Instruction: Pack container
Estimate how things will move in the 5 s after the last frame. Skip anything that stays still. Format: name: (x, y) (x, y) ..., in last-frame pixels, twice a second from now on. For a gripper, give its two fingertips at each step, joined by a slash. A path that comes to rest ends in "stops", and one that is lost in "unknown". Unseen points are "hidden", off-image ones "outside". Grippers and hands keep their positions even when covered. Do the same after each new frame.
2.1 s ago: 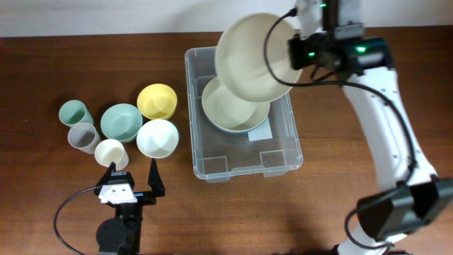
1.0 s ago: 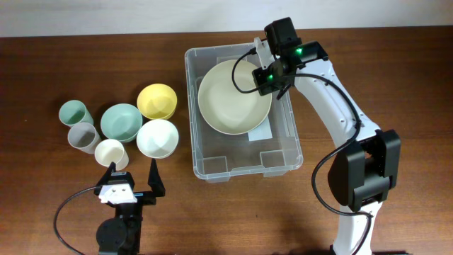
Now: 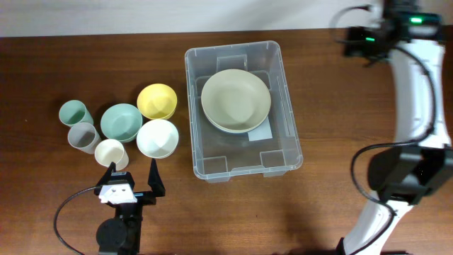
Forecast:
robot's left gripper: (114, 163)/(153, 159) (114, 163)/(153, 159) (114, 163)/(153, 159) (114, 163)/(153, 159) (114, 163)/(153, 159) (113, 163)/(152, 159) (49, 152)/(101, 135) (78, 107)/(124, 93) (56, 174)/(85, 137) (79, 191)/(100, 155) (80, 183)/(100, 148)
robot's right gripper: (352, 49)/(383, 53) (391, 60)/(427, 73) stops

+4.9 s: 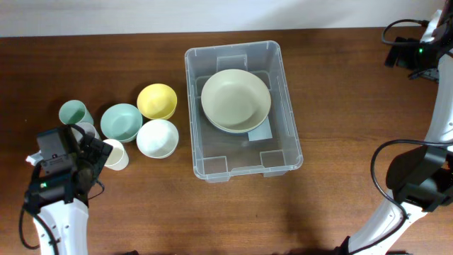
cream cup: (112, 154) (112, 154) (112, 154) (112, 154) (113, 154) (114, 149) (109, 123) (154, 102) (204, 89) (226, 105) (247, 122)
robot's left gripper: (80, 183)/(99, 148) (91, 184)/(111, 151) (97, 176)/(112, 151) (97, 174)/(108, 156) (99, 176)/(109, 159) (109, 167)/(109, 167) (108, 144)/(109, 144) (133, 83)/(133, 83) (200, 88)/(200, 88) (230, 100)/(230, 100) (248, 117)/(248, 117)

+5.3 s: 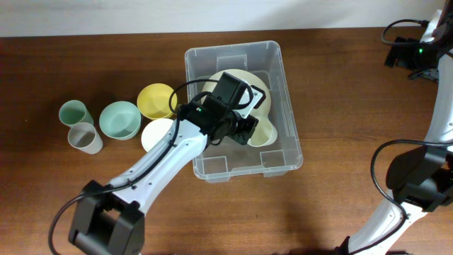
cream cup: (260, 132) (258, 137) (256, 143) (258, 144) (262, 142) stops
small mint green bowl: (120, 120) (120, 120) (120, 120) (120, 120) (120, 120) (120, 120) (120, 120) (118, 123) (115, 126) stops
robot's left gripper: (250, 125)/(250, 125) (252, 130)/(257, 133) (252, 118)/(263, 125) (191, 94)/(214, 97) (82, 124)/(107, 105) (69, 137)/(91, 116) (81, 144)/(101, 126) (88, 140)/(103, 131) (96, 138)/(96, 138) (84, 101)/(84, 101) (184, 51)/(184, 51)

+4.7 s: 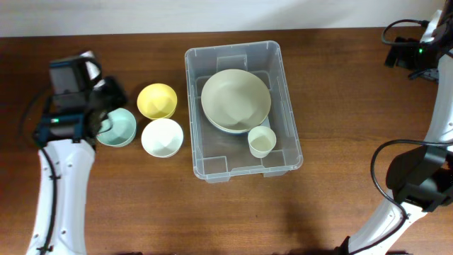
grey cup: hidden hidden hidden (243, 90) hidden hidden hidden hidden hidden (262, 138) (262, 138)
robot's left gripper: (122, 82)/(122, 82) (208, 58)/(208, 58) (246, 78)/(246, 78) (259, 107)/(259, 107) (260, 127)/(260, 128) (267, 129)/(268, 129) (264, 136)/(265, 136) (269, 137)/(270, 137) (258, 123)/(282, 132) (173, 75)/(208, 70) (66, 104)/(99, 81)

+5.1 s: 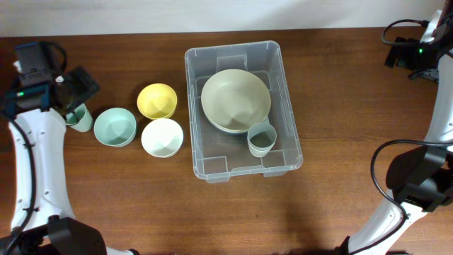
green cup: (75, 115) (75, 115) (75, 115) (75, 116) (74, 118) (71, 122) (130, 40) (241, 87) (263, 110) (262, 127) (262, 134)
robot's left gripper: (55, 108)/(87, 84) (48, 118)/(81, 97) (71, 113)/(88, 105) (74, 111)/(85, 106) (77, 112)/(84, 109) (80, 113)/(80, 113) (141, 32)/(141, 32) (245, 91)/(245, 91) (273, 113)/(273, 113) (270, 125)/(270, 125) (266, 121)/(276, 130)

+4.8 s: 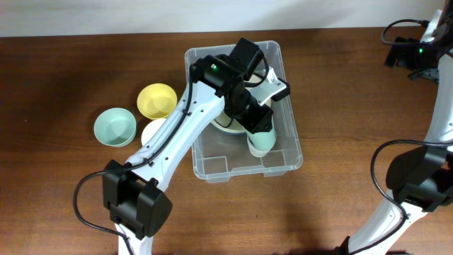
small mint green bowl: (115, 127) (115, 127) hidden hidden (115, 127) (115, 127) (116, 127) (116, 128) (118, 137) (97, 109) (181, 90)
robot's left gripper: (268, 126)/(272, 129) (262, 106)/(274, 114) (154, 92)/(177, 91) (87, 110)/(115, 86) (76, 133)/(101, 109) (99, 150)/(123, 133) (107, 151)/(123, 139) (108, 150)/(120, 140) (108, 153)/(108, 153) (80, 124)/(80, 124) (167, 97)/(167, 97)

